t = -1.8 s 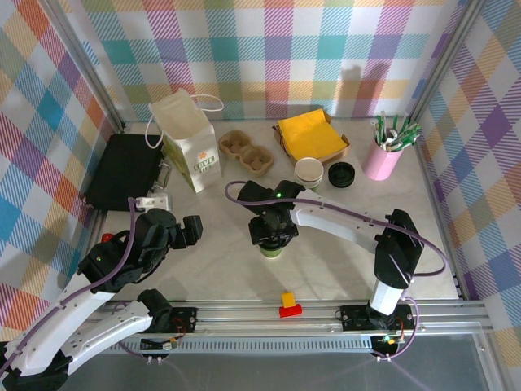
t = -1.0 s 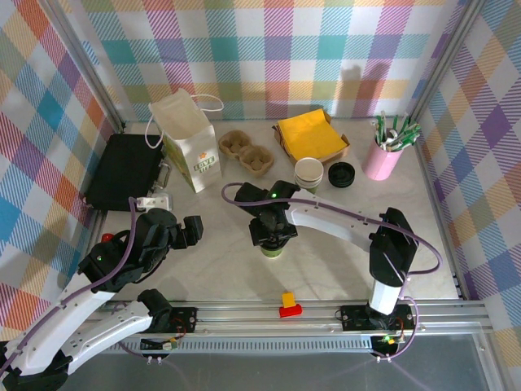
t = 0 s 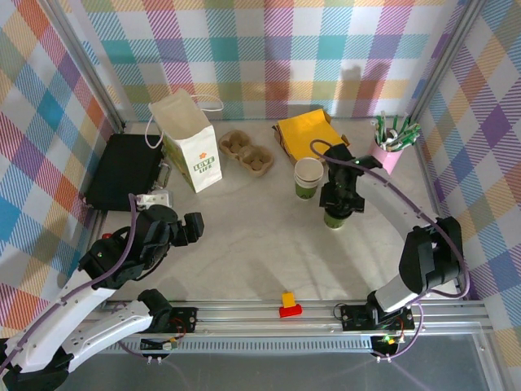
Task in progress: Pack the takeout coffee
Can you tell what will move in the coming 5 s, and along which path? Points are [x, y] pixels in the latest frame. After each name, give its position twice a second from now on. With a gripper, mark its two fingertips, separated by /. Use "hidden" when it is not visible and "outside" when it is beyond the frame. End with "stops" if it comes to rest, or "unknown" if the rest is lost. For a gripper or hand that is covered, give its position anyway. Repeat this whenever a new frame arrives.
green coffee cup with black lid: [336, 214] [362, 202] [377, 193] [380, 190] stops
robot's left gripper: [166, 220]/[196, 216] [163, 221]/[193, 217] [160, 224]/[190, 219] [160, 224]/[190, 219] [159, 221]/[190, 216] [173, 213]/[201, 208] [221, 191]/[245, 186] [243, 177]/[261, 171] [240, 173]/[253, 166] [243, 166]/[254, 160] [247, 164]/[251, 162]
robot's right gripper: [329, 204]/[352, 208] [357, 190]/[380, 197] [373, 179]/[395, 188] [373, 177]/[398, 187] [378, 161]/[407, 174] [355, 158]/[378, 172] [308, 222]/[327, 229] [304, 228]/[321, 232] stops

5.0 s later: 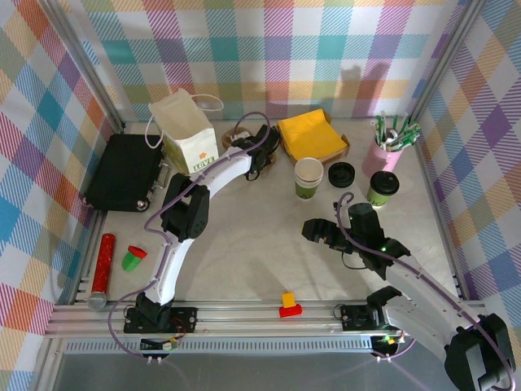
brown pulp cup carrier: [250, 150] [255, 150] [256, 155] [256, 160] [257, 162] [256, 157] [254, 172] [249, 200] [248, 209] stops
brown pulp cup carrier: [250, 152] [255, 152] [256, 158] [255, 164] stops
robot's left gripper: [247, 164]/[251, 162] [248, 163]/[250, 162] [247, 166]/[247, 166] [245, 171]/[246, 171] [249, 163]/[249, 163] [243, 159]/[243, 159] [237, 176]/[237, 176] [228, 209]/[228, 209] [228, 214]/[228, 214] stops
robot's right gripper: [302, 228]/[320, 234] [303, 228]/[320, 234] [303, 228]/[320, 234] [303, 227]/[321, 234] [304, 228]/[322, 234] [306, 219]/[325, 223] [299, 182]/[317, 177] [254, 193]/[272, 179] [242, 208]/[261, 191] [245, 221]/[261, 205] [245, 218]/[258, 204]

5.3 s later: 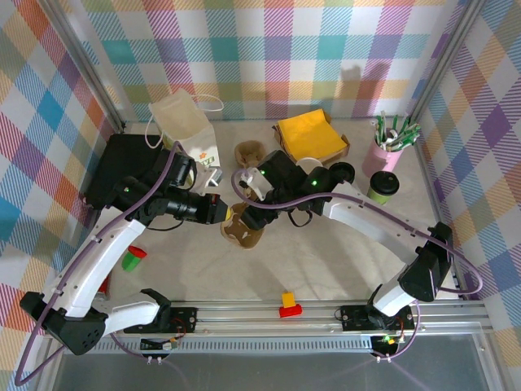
brown pulp cup carrier: [248, 211] [248, 211] [256, 212] [268, 219] [276, 224] [281, 228] [284, 229] [286, 230] [290, 229] [293, 227] [290, 219]
white paper bag with handles: [187, 141] [187, 141] [187, 141] [187, 141] [188, 141] [189, 141] [190, 141] [192, 145] [197, 170] [206, 194] [229, 208]
robot's left gripper: [228, 215]/[228, 215] [228, 215]/[228, 215] [218, 201]/[230, 201] [169, 158]/[183, 151] [153, 143]/[170, 133] [152, 131]/[168, 124] [161, 133]/[170, 129] [169, 135]/[169, 135] [171, 160]/[171, 159] [176, 183]/[176, 183] [196, 199]/[196, 199]
robot's right gripper: [246, 219]/[259, 204] [247, 217]/[257, 206] [255, 217]/[264, 207] [265, 224]/[274, 214] [271, 228]/[280, 220] [277, 231]/[286, 223] [280, 233]/[289, 225] [282, 233]/[291, 225] [286, 232]/[296, 224] [290, 232]/[299, 224] [296, 215]/[307, 206]

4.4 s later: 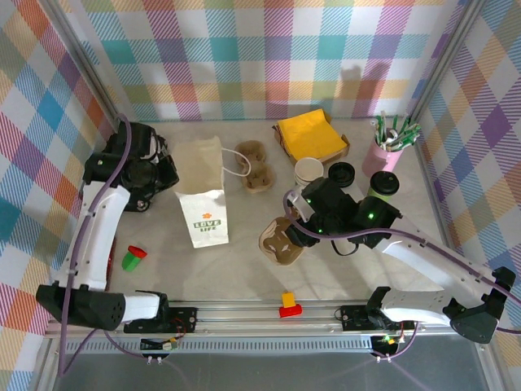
brown pulp cup carrier: [294, 229] [291, 220] [288, 212] [274, 214] [274, 208] [274, 208] [274, 210] [275, 211] [277, 209] [278, 208] [275, 212]
white paper bag with handles: [202, 191] [224, 205] [247, 220] [265, 226] [270, 226] stops
robot's left gripper: [174, 180]/[174, 180] [192, 197]/[192, 197] [221, 205]/[221, 205] [243, 205]/[243, 205] [247, 205]/[247, 205] [250, 206]/[250, 206] stops
robot's right gripper: [289, 232]/[299, 224] [294, 219]/[305, 210] [286, 214]/[295, 204] [267, 223]/[274, 213] [271, 211]/[279, 203] [273, 211]/[282, 204] [276, 215]/[284, 208] [279, 214]/[288, 207] [283, 211]/[292, 205] [283, 209]/[292, 203] [277, 217]/[285, 209]

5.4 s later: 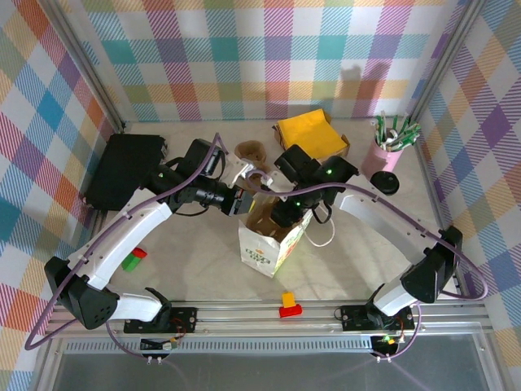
brown pulp cup carrier: [274, 215] [273, 218] [272, 219] [271, 221] [269, 224] [269, 224] [270, 225] [271, 225] [271, 222] [264, 218] [262, 219]
white paper bag with handles: [273, 226] [272, 226] [270, 226] [268, 223] [267, 224] [267, 224] [268, 223] [269, 224] [269, 220] [263, 210] [259, 212]
robot's left gripper: [254, 205]/[254, 205] [255, 206]/[255, 206] [244, 200]/[244, 200] [242, 198]/[243, 198] [244, 200]/[245, 200] [245, 200]/[245, 200] [245, 200]/[245, 200] [246, 199]/[246, 199] [245, 198]/[245, 198] [238, 195]/[243, 196] [231, 190]/[238, 190]
robot's right gripper: [278, 219]/[285, 210] [276, 222]/[283, 213] [276, 225]/[282, 215] [277, 227]/[284, 218] [274, 227]/[281, 218] [273, 231]/[281, 221] [273, 233]/[283, 222] [268, 226]/[283, 210] [269, 198]/[293, 190] [295, 194]/[320, 200] [284, 192]/[308, 199]

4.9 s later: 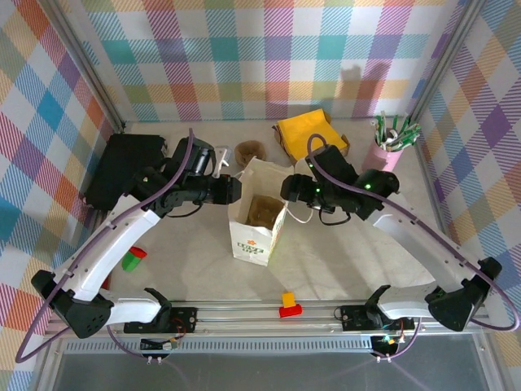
robot's left gripper: [233, 190]/[240, 191] [225, 181]/[233, 182] [240, 180]/[248, 181] [251, 188]/[259, 189] [259, 205]/[266, 205] [262, 215]/[263, 215] [263, 223]/[263, 223] [263, 229]/[263, 229] [259, 236]/[260, 236] [259, 244]/[259, 244] [260, 245]/[260, 245]
robot's right gripper: [286, 191]/[310, 198] [278, 189]/[301, 195] [274, 188]/[294, 194] [278, 190]/[292, 195] [280, 192]/[290, 195] [282, 193]/[289, 196] [285, 195]/[289, 196] [288, 196]/[290, 197] stops

